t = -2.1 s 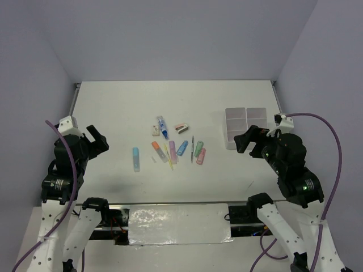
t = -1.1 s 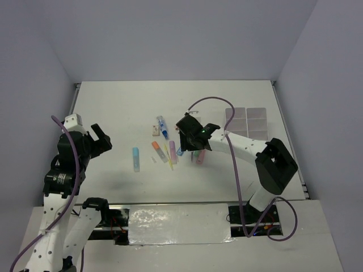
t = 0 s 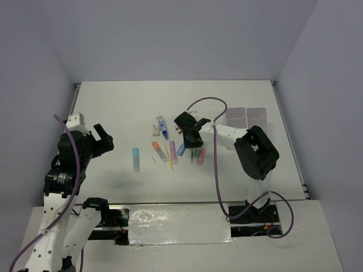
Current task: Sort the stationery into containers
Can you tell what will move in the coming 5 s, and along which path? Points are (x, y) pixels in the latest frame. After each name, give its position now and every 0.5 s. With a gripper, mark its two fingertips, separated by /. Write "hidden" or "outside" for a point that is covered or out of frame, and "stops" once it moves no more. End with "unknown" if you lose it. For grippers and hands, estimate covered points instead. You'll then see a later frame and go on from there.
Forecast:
dark slim pen: (192, 149) (192, 149) (197, 149) (206, 148) (213, 148) (213, 150) (211, 150) (210, 151) (199, 158) (180, 172) (174, 173)
clear pen cap: (154, 160) (154, 160) hidden hidden hidden hidden hidden hidden hidden (172, 145) (171, 143)
robot's left gripper: (91, 143)/(111, 137) (91, 143)/(111, 137) (95, 144)/(114, 137) (136, 148)/(153, 142) (149, 155)/(156, 152) (149, 157)/(155, 154) (151, 158)/(156, 155) (151, 160)/(152, 159) (158, 155)/(159, 154) (172, 145)/(173, 145) (169, 142)/(170, 143)
robot's right gripper: (189, 147)/(194, 146) (191, 149)/(193, 149) (193, 151)/(193, 151) (202, 142)/(202, 142) (214, 148)/(214, 148) (213, 149)/(213, 149) (212, 150)/(212, 150) (210, 150)/(210, 150) (199, 157)/(199, 157) (177, 176)/(177, 176) (174, 173)/(174, 173)

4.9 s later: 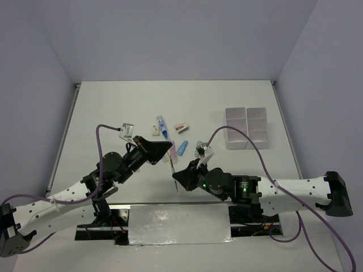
dark slim pen: (174, 173) (174, 171) (174, 170) (174, 169) (173, 168) stops
robot's right gripper: (174, 174)/(174, 174) (174, 171)/(174, 171) (174, 170)/(174, 170) (174, 169)/(174, 169) (174, 167)/(174, 167) stops

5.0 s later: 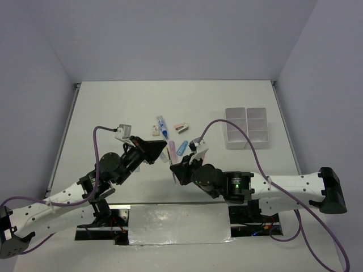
dark slim pen: (171, 166) (171, 166) (171, 165) (171, 163) (172, 159) (173, 154) (173, 151) (174, 153) (176, 159) (175, 161) (174, 163)
clear pen cap: (166, 142) (166, 142) (167, 142) (167, 142) (168, 141) (169, 139) (170, 138) (172, 140) (176, 145) (173, 147) (171, 148)
robot's left gripper: (164, 141)/(166, 141) (164, 141)/(166, 141) (165, 141)/(166, 142) (166, 141)/(167, 142) (167, 140)/(168, 141) (167, 139)/(170, 140) (171, 144)/(173, 145) (175, 150)/(176, 152) (176, 152)/(178, 158) (168, 138)/(173, 148) (174, 141)/(177, 146)
robot's right gripper: (172, 166)/(172, 166) (171, 165)/(171, 165) (171, 165)/(171, 165) (172, 163)/(172, 163) (172, 158)/(172, 158) (173, 153)/(173, 153) (172, 149)/(172, 149) (168, 159)/(172, 155) (170, 164)/(170, 163) (168, 167)/(169, 166) (168, 169)/(168, 168)

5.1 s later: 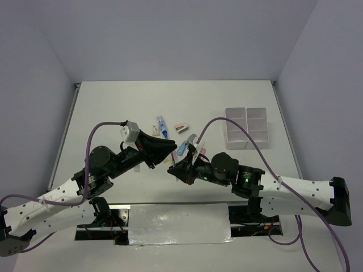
dark slim pen: (174, 163) (174, 164) (173, 153) (174, 151) (176, 149) (177, 145) (204, 124) (239, 99) (240, 100) (239, 102) hidden
clear pen cap: (171, 148) (171, 148) hidden hidden hidden hidden (205, 113) (245, 91) (246, 92) (245, 94) hidden
robot's left gripper: (175, 142)/(177, 145) (176, 143)/(177, 145) (174, 137)/(175, 138) (173, 135)/(174, 136) (175, 135)/(176, 136) (173, 132)/(175, 134) (160, 126)/(174, 139) (119, 146)/(138, 150) (95, 153)/(112, 155) (102, 154)/(120, 157) (101, 154)/(118, 157)
robot's right gripper: (168, 169)/(169, 168) (169, 169)/(170, 168) (169, 159)/(170, 158) (170, 156)/(171, 155) (172, 156)/(173, 154) (171, 154)/(171, 153) (186, 127)/(187, 126) (237, 94)/(239, 95) (238, 99)/(240, 99) (236, 103)/(237, 103) (231, 102)/(242, 105)

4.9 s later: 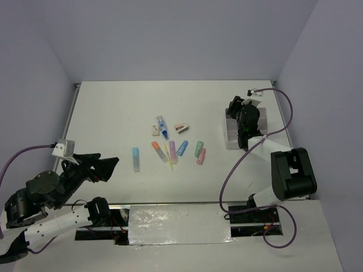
robot's left gripper: (101, 154)/(118, 157) (109, 153)/(129, 156) (108, 149)/(130, 149) (105, 148)/(127, 146) (107, 148)/(129, 146) (108, 148)/(130, 147) (111, 148)/(132, 147) (145, 152)/(164, 155) (163, 149)/(172, 149) (161, 149)/(167, 149) (162, 151)/(167, 151)
robot's right gripper: (232, 102)/(242, 105) (229, 95)/(243, 99) (197, 132)/(210, 134) (175, 153)/(180, 152) (176, 159)/(179, 158) (175, 158)/(178, 157) (176, 157)/(176, 157) (184, 149)/(184, 149) (204, 154)/(204, 154) (206, 158)/(206, 158) (205, 158)/(205, 158)

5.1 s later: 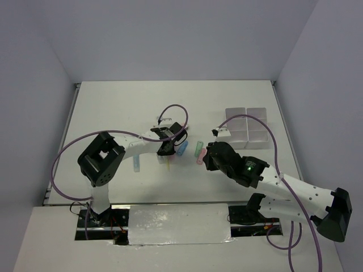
yellow slim pen: (167, 158) (167, 159) (174, 161) (181, 164) (184, 167) stops
clear pen cap: hidden hidden hidden (197, 132) (191, 137) (191, 139) stops
robot's left gripper: (163, 152)/(167, 152) (164, 154)/(166, 154) (168, 149)/(170, 148) (180, 159)/(181, 160) (185, 160)/(186, 161) stops
robot's right gripper: (205, 158)/(205, 158) (204, 159)/(204, 159) (199, 149)/(199, 149) (198, 132)/(198, 132) (191, 138)/(191, 138) (191, 139)/(191, 139) stops

